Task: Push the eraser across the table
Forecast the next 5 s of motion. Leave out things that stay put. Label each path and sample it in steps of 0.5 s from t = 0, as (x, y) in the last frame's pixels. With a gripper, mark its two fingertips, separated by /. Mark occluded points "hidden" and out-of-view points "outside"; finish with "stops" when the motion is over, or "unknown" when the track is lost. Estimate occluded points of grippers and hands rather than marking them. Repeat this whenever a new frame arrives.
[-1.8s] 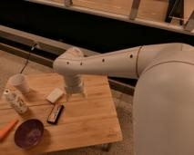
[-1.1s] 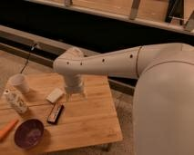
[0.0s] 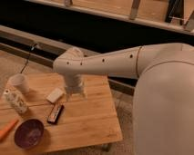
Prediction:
robot's right gripper: (69, 102)/(87, 100) (69, 102)/(87, 100) (69, 102)/(87, 100) (63, 103)/(82, 98) (59, 104)/(77, 98) (53, 104)/(71, 97) (49, 104)/(67, 97) (48, 106)/(64, 97) (46, 108)/(62, 99) (50, 109)/(59, 103) (52, 107)/(53, 107)

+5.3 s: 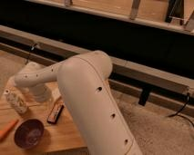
black eraser with orange label: (56, 114) (56, 114) (56, 114) (56, 114) (56, 114) (56, 114) (56, 114) (56, 114) (57, 114) (61, 113) (66, 112)
robot's right gripper: (51, 108)/(52, 107) (49, 110)/(50, 109) (47, 111)/(48, 110) (47, 113)/(48, 112) (47, 114)/(48, 113) (47, 114)/(48, 113) (47, 115)/(48, 114) (48, 116)/(49, 115) (49, 116)/(50, 115) (54, 114)/(55, 113) (60, 113)/(61, 112)

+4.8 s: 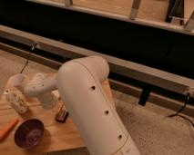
black eraser with orange label: (64, 113) (70, 112) (78, 111) (85, 111) (86, 111) stops
robot's right gripper: (57, 114)/(58, 113) (65, 113)/(66, 112) (72, 112)/(73, 111) (79, 111)/(80, 110) (81, 113)/(82, 112) (74, 110)/(75, 109) (69, 110)/(70, 109) (71, 113)/(72, 112) (74, 115)/(75, 114) (78, 115)/(79, 115) (80, 115)/(81, 114)

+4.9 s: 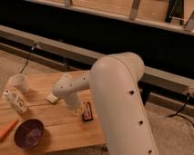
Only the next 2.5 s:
black eraser with orange label: (87, 112) (87, 112) (89, 111) (90, 111) (93, 110) (97, 109)
robot's right gripper: (80, 115)/(81, 114) (79, 115)/(80, 114) (82, 113)/(83, 112) (84, 113)/(85, 113) (89, 111)/(90, 111) (93, 111)/(94, 110)

